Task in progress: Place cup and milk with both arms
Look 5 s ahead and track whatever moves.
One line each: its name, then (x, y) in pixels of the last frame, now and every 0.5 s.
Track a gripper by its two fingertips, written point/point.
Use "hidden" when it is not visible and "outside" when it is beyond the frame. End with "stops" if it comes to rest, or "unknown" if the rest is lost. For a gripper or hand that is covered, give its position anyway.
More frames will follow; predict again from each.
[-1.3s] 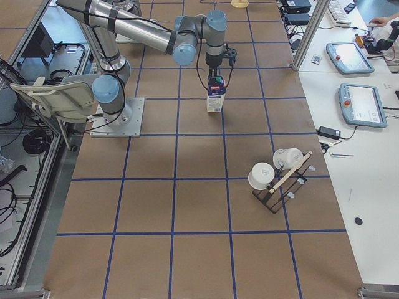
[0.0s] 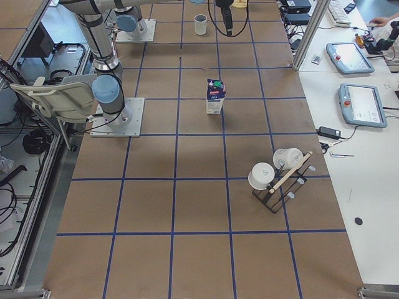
milk carton: (215, 97) (215, 97) (215, 97) (215, 97) (215, 97) (215, 97) (215, 97) (216, 97) (218, 97) (220, 97) (227, 91)
white cup: (200, 25) (200, 25) (200, 25) (200, 25) (200, 25) (203, 23) (206, 21) (212, 23) (226, 39) (240, 55) (243, 57)
left gripper: (229, 35)/(229, 32) (229, 39)/(229, 35) (229, 42)/(229, 38) (229, 45)/(229, 41) (229, 47)/(228, 43) (224, 60)/(224, 56) (219, 76)/(219, 72) (215, 88)/(215, 84) (217, 86)/(217, 83) (219, 85)/(219, 82) (227, 78)/(227, 75)
right gripper: outside outside outside outside outside outside outside (214, 21)/(214, 18) (228, 37)/(228, 34) (242, 53)/(242, 50) (248, 51)/(247, 48)

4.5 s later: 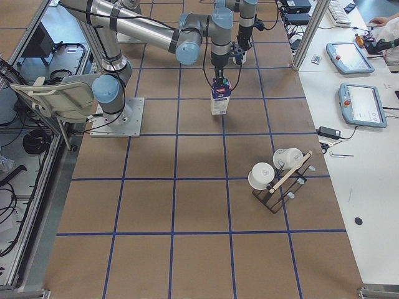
milk carton: (220, 97) (228, 91) (235, 84) (243, 75) (250, 65) stops
left gripper: (219, 85)/(219, 82) (227, 78)/(227, 75) (234, 71)/(234, 68) (242, 63)/(242, 59) (250, 53)/(249, 50) (249, 52)/(248, 49) (248, 53)/(247, 49) (252, 52)/(251, 48) (257, 51)/(256, 47) (247, 52)/(246, 48) (234, 53)/(234, 49)
right gripper: (243, 53)/(243, 50) (248, 51)/(247, 48) (254, 49)/(252, 45) outside outside outside outside outside outside outside outside

